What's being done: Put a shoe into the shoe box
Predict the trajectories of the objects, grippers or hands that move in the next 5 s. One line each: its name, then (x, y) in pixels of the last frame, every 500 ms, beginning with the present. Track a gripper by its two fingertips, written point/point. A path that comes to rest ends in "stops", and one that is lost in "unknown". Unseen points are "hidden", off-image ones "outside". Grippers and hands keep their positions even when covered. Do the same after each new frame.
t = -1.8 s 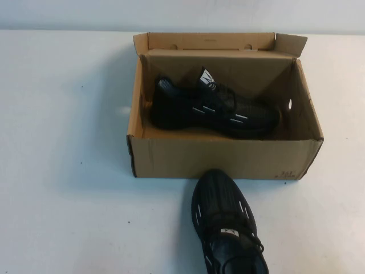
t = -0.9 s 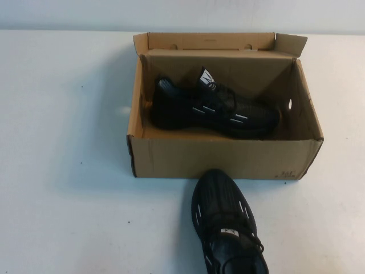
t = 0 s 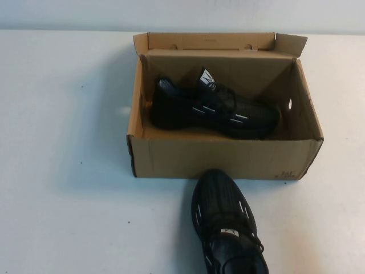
robot's right gripper: outside outside outside outside outside outside (336, 194)/(339, 192) (272, 235)/(276, 231) outside/(238, 266) outside/(224, 260) (202, 267)/(217, 258)

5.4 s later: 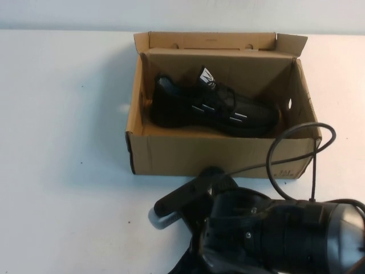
black sneaker: (228, 229) (224, 206) (213, 180) (223, 174) (251, 180) (246, 185) (232, 182) (218, 178) (211, 174) (213, 167) (215, 161)
robot's left gripper: outside outside (2, 225)/(2, 225) (86, 201)/(86, 201) (105, 174)/(105, 174) (112, 182)/(134, 172) (143, 186)/(162, 172) (152, 187)/(170, 173) (156, 180)/(169, 168) (159, 174)/(163, 171) (157, 166)/(161, 163)
robot's right gripper: (210, 259)/(210, 259) (216, 230)/(216, 229) (235, 174)/(235, 173) (259, 195)/(259, 194) (286, 196)/(286, 195) (282, 200)/(283, 199) (272, 191)/(272, 190) (250, 190)/(250, 189) (247, 192)/(248, 191) (245, 202)/(247, 189) (239, 213)/(254, 146)

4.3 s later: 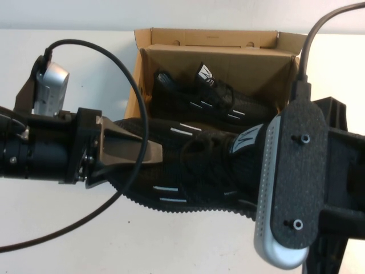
black sneaker: (212, 170) (214, 163) (216, 157) (214, 145) (216, 142) (219, 131) (218, 121) (215, 123) (223, 127) (258, 120) (294, 110)
robot's left gripper: (159, 174)/(164, 170) (158, 172)/(162, 169) (154, 158)/(159, 156) (149, 139)/(154, 137) (149, 139)/(154, 138) (152, 126)/(156, 124) (151, 120)/(156, 118) (150, 121)/(161, 116) (149, 121)/(167, 113) (154, 116)/(169, 109) (131, 121)/(155, 126)
robot's right gripper: (248, 194)/(248, 193) (236, 224)/(246, 163) (256, 187)/(284, 127) (263, 145)/(305, 133) (232, 109)/(267, 119) (203, 123)/(237, 134) (176, 114)/(206, 124) (186, 120)/(188, 120) (195, 126)/(196, 126) (237, 127)/(238, 127) (287, 96)/(288, 96)

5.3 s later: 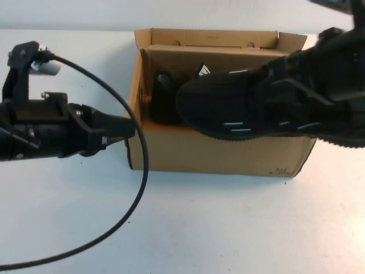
black sneaker: (283, 106) (238, 81) (226, 98) (212, 113) (208, 124) (209, 130) (211, 131) (211, 131) (211, 132) (209, 135) (208, 139)
cardboard shoe box: (220, 103) (221, 107) (221, 110) (220, 110) (220, 110) (220, 110) (220, 109) (220, 108) (220, 109) (219, 111) (218, 113)
black sneaker: (212, 105) (213, 109) (213, 111) (212, 111) (212, 111) (212, 111) (212, 110) (212, 110) (212, 110) (212, 112) (212, 114)
robot's left gripper: (138, 133)/(139, 134) (72, 102)/(72, 103) (48, 93)/(48, 93) (49, 94)/(49, 94) (49, 94)/(49, 94) (49, 95)/(49, 95) (58, 109)/(58, 110) stops
robot's right gripper: (262, 95)/(262, 95) (226, 51)/(227, 51) (214, 75)/(214, 76) (201, 96)/(201, 96) (204, 116)/(204, 116) (197, 113)/(212, 121) (207, 91)/(225, 96) (249, 108)/(268, 100) (261, 124)/(266, 122) (266, 126)/(266, 126) (261, 142)/(262, 142)

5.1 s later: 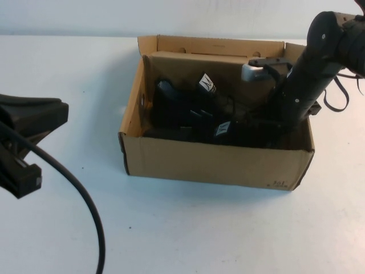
robot's left gripper: (58, 110)/(58, 110) (55, 118)/(55, 118) (13, 105)/(13, 106) (41, 141)/(41, 141) (41, 141)/(41, 141) (41, 142)/(42, 143) (41, 141)/(41, 141) outside outside outside outside
robot's right gripper: (261, 142)/(263, 141) (260, 87)/(280, 84) outside outside outside outside outside stops

